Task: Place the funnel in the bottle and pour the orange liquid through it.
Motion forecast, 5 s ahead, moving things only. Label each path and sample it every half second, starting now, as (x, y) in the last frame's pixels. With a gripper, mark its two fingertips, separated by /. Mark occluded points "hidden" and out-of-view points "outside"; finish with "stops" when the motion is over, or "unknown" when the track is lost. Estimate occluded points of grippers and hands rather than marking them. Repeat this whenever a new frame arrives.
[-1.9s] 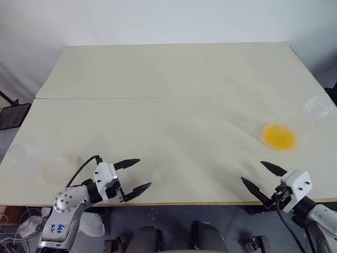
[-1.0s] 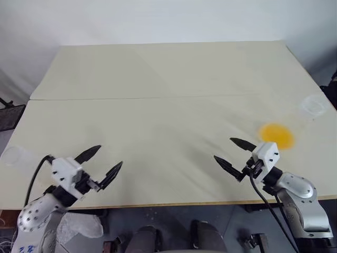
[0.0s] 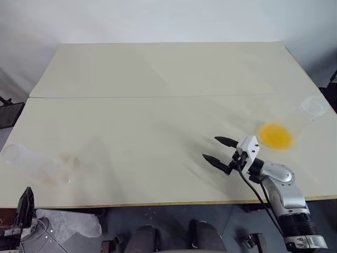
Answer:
small translucent plastic flask: (36, 167) (35, 168) (35, 168) (33, 161) (83, 103) (170, 114) (185, 126) (200, 138) (206, 142) (205, 140) (204, 139)
clear funnel: (58, 170) (57, 170) (56, 171) (56, 171) (56, 171) (60, 164) (61, 162) stops
large clear conical flask: (290, 124) (289, 124) (289, 124) (289, 124) (289, 124) (294, 126) (297, 127) (299, 128) stops
left gripper: (0, 187)/(29, 187) (0, 168)/(31, 166) (0, 161)/(33, 153) (13, 145)/(30, 144) (69, 91)/(85, 99) (170, 99)/(174, 114) (189, 111)/(191, 132) (209, 123)/(209, 149) (215, 127)/(214, 154) (212, 122)/(213, 147) (205, 115)/(207, 139)
right gripper: (202, 154)/(214, 138) (201, 154)/(214, 137) (201, 152)/(215, 136) (202, 152)/(216, 135) (211, 156)/(225, 139) (226, 161)/(241, 140) (230, 165)/(247, 144) (234, 169)/(253, 148) (237, 167)/(257, 146) (239, 164)/(259, 142) (240, 162)/(261, 140)

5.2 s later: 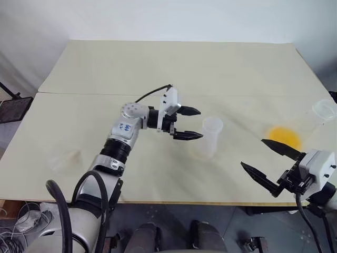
clear funnel: (62, 160) (59, 162) (58, 163) (58, 163) (62, 155) (67, 142) (73, 129) (125, 106) (186, 96) (204, 105) (208, 111)
left gripper: (201, 113)/(203, 136) (141, 100)/(154, 119) (78, 133)/(99, 143) (30, 166)/(58, 166) (28, 166)/(52, 164) (46, 151)/(60, 150) (63, 136)/(68, 137) (122, 110)/(124, 112) (185, 98)/(186, 100) (201, 106)/(201, 109) (205, 108)/(203, 114)
right gripper: (241, 162)/(261, 140) (241, 158)/(259, 135) (229, 160)/(242, 138) (225, 164)/(236, 142) (226, 165)/(237, 143) (227, 163)/(239, 142) (227, 162)/(240, 141) (230, 158)/(246, 137) (235, 156)/(254, 135) (236, 161)/(258, 141) (237, 160)/(259, 141)

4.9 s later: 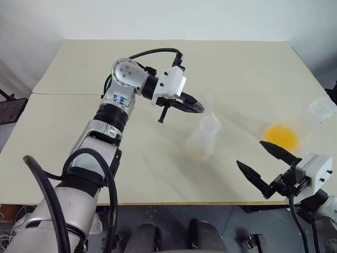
clear funnel: (207, 110) (210, 114) (214, 119) stops
large clear conical flask: (296, 126) (296, 126) (296, 126) (298, 127) (299, 128) (296, 126) (296, 126) (296, 126) (296, 126) (290, 123) (275, 117)
left gripper: (204, 109)/(203, 112) (212, 104)/(201, 124) (216, 97)/(200, 127) (191, 109)/(187, 135) (179, 119)/(183, 143) (179, 120)/(184, 144) (180, 121)/(185, 146) (178, 123)/(184, 147) (177, 124)/(184, 149) stops
right gripper: (236, 160)/(259, 141) (237, 160)/(260, 141) (237, 161)/(260, 143) (269, 157)/(301, 147) (303, 161)/(332, 158) (318, 139)/(336, 139) (315, 127)/(336, 127) (309, 118)/(334, 117) (302, 109)/(332, 107) (288, 104)/(316, 100) (266, 101)/(291, 93)

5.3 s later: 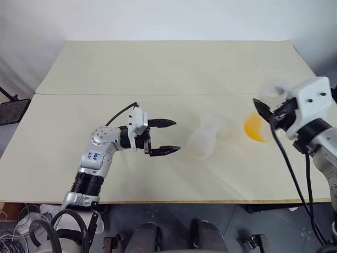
large clear conical flask: (266, 113) (261, 109) (260, 105) (261, 99) (262, 95) (262, 91) (266, 86) (265, 85) (262, 85) (262, 83) (263, 79)
left gripper: (176, 123)/(181, 148) (180, 120)/(182, 144) (182, 118)/(183, 142) (184, 116)/(184, 140) (185, 116)/(185, 141) (185, 116)/(186, 141) (186, 116)/(186, 140) (187, 116)/(187, 139) stops
right gripper: (253, 99)/(276, 88) (239, 102)/(255, 87) (231, 104)/(239, 87) (227, 105)/(233, 86) (227, 106)/(231, 87) (226, 106)/(229, 87) (227, 104)/(231, 84) (226, 104)/(229, 84) (223, 107)/(225, 87) stops

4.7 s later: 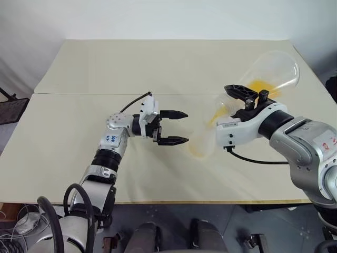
large clear conical flask: (262, 81) (264, 77) (264, 76) (262, 77) (266, 70) (267, 65) (266, 65) (265, 64) (266, 73) (275, 93) (289, 112)
left gripper: (189, 115)/(189, 140) (189, 115)/(189, 140) (186, 115)/(187, 139) (184, 114)/(185, 138) (184, 114)/(185, 138) (184, 113)/(186, 137) (183, 111)/(185, 134) (183, 110)/(185, 133) (183, 107)/(185, 131) (181, 106)/(184, 129) (179, 106)/(183, 129)
right gripper: (222, 106)/(224, 87) (222, 105)/(224, 85) (222, 105)/(223, 86) (220, 107)/(222, 88) (222, 104)/(224, 84) (222, 101)/(224, 81) (222, 102)/(223, 82) (221, 102)/(222, 82) (226, 98)/(230, 79) (254, 90)/(266, 76) (291, 89)/(314, 87)

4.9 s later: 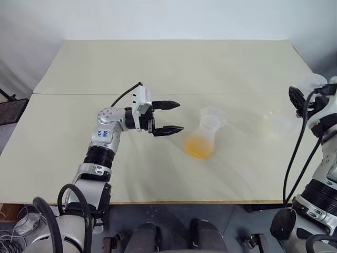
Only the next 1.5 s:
large clear conical flask: (289, 110) (289, 118) (291, 118) (292, 118)
right gripper: (290, 86)/(314, 83) (292, 98)/(317, 96) (293, 96)/(325, 94) (305, 83)/(336, 83)

